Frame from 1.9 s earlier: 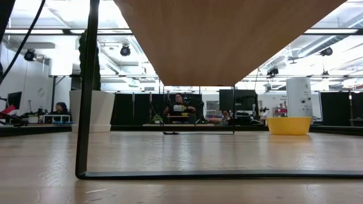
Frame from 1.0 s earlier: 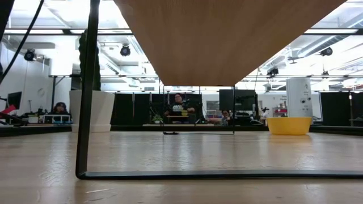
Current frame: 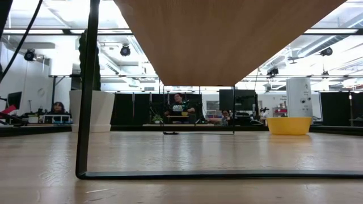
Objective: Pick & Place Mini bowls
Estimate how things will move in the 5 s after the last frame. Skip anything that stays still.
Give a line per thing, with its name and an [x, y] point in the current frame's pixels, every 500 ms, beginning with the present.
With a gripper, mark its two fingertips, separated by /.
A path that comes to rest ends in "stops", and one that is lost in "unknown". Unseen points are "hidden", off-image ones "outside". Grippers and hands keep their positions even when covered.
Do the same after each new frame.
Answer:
yellow bowl: [289, 126] [289, 126] [289, 126] [289, 126] [289, 126] [289, 126] [289, 126] [289, 126] [292, 125] [295, 108] [286, 77]
right gripper: outside outside outside outside [301, 42]/[297, 41] [297, 83]/[294, 82] [294, 102]/[290, 102] [297, 120]/[294, 118] [300, 128]/[298, 126] [295, 109]/[293, 108] [285, 74]/[283, 73]

